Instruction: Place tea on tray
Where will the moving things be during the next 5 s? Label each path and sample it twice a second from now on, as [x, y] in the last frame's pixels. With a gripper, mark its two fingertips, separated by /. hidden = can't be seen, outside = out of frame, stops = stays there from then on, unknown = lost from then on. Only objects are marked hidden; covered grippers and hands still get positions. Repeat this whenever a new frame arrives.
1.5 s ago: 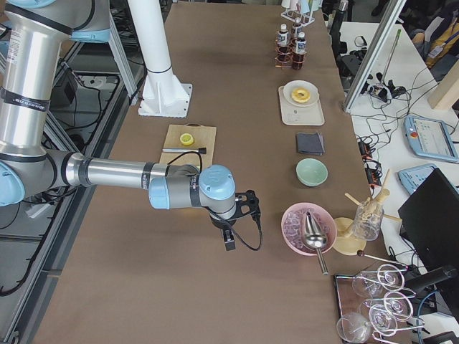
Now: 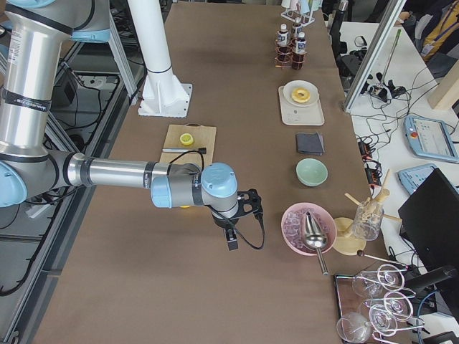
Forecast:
dark tea bottle with white cap: [283, 43] [283, 43] [283, 43] [283, 43] [283, 43] [283, 43] [283, 43] [283, 43] [283, 43] [282, 32] [281, 22]
robot's left gripper: outside outside/[251, 1] outside/[252, 2] [263, 4]/[261, 9] [269, 14]/[267, 19] [278, 18]/[276, 24] [283, 23]/[281, 29] [284, 25]/[283, 32] [284, 28]/[283, 31] [283, 25]/[283, 28] [286, 9]/[286, 11]
robot's right gripper: [227, 220]/[233, 245] [229, 219]/[234, 244] [236, 214]/[242, 239] [237, 213]/[242, 238] [237, 214]/[243, 238] [236, 214]/[241, 239] [235, 214]/[241, 239] [235, 214]/[241, 239] [231, 212]/[237, 236] stops

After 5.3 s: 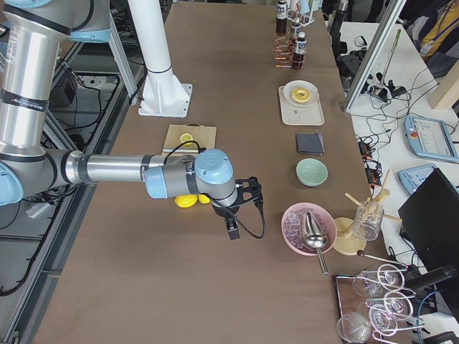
dark tea bottle with white cap: [281, 16] [269, 16] [261, 32] [255, 55] [249, 73] [245, 79] [241, 85] [239, 89] [238, 89] [237, 89] hidden
robot's left gripper: outside/[282, 1] outside [265, 10]/[266, 13] [266, 35]/[267, 39] [248, 60]/[248, 64] [242, 70]/[242, 74] [241, 73]/[241, 77] [241, 73]/[241, 77] [241, 73]/[241, 77] [240, 67]/[240, 77] [247, 55]/[246, 65]
robot's right gripper: [230, 210]/[235, 234] [230, 209]/[235, 233] [230, 207]/[235, 231] [230, 206]/[235, 231] [229, 205]/[235, 230] [229, 206]/[234, 231] [228, 207]/[233, 231] [228, 207]/[233, 231] [229, 205]/[235, 230] [243, 179]/[248, 202] [251, 130]/[253, 150]

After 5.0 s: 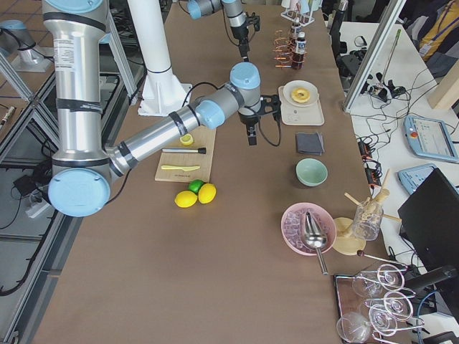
dark tea bottle with white cap: hidden [237, 89] [237, 89] [237, 89] [237, 89] [237, 89] [237, 89] [239, 88] [243, 85] [254, 86] [271, 90]
robot's left gripper: [247, 54]/[246, 64] [257, 37]/[255, 47] [263, 28]/[260, 36] [263, 14]/[259, 21] [262, 10]/[257, 17] [262, 7]/[257, 14] [261, 7]/[257, 13] [261, 7]/[256, 13] [260, 6]/[256, 13] [260, 2]/[255, 9] outside/[253, 2]
robot's right gripper: [252, 126]/[253, 146] [244, 87]/[243, 103] [233, 67]/[231, 81] [233, 65]/[231, 76] [236, 65]/[237, 74] [237, 68]/[239, 76] [237, 70]/[238, 77] [238, 72]/[238, 75] [242, 69]/[243, 73] [254, 66]/[254, 70] [271, 70]/[272, 74]

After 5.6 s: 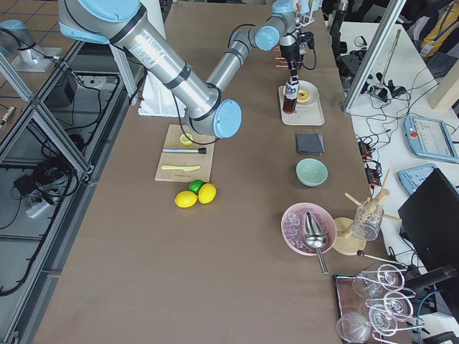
dark tea bottle with white cap: [290, 95] [302, 97] [304, 100] [305, 102] stops
robot's right gripper: [294, 77]/[294, 81] [305, 79]/[306, 83] [308, 84]/[309, 88] [309, 85]/[310, 89] [308, 82]/[310, 90] [305, 77]/[308, 90] [283, 96]/[288, 110] [272, 130]/[280, 146] [257, 167]/[267, 185] [241, 208]/[252, 230] [236, 230]/[246, 254]

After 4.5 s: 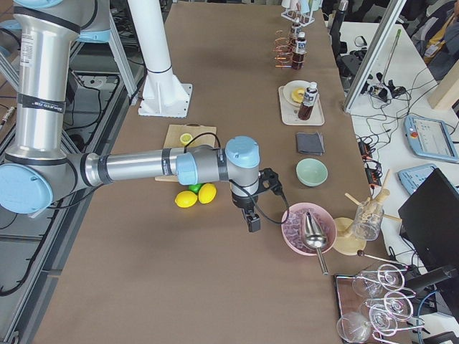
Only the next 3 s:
robot's right gripper: [241, 209]/[252, 230] [235, 230]/[246, 254] [232, 231]/[242, 256] [231, 231]/[241, 256] [228, 231]/[237, 256] [225, 231]/[233, 256] [225, 232]/[233, 257]

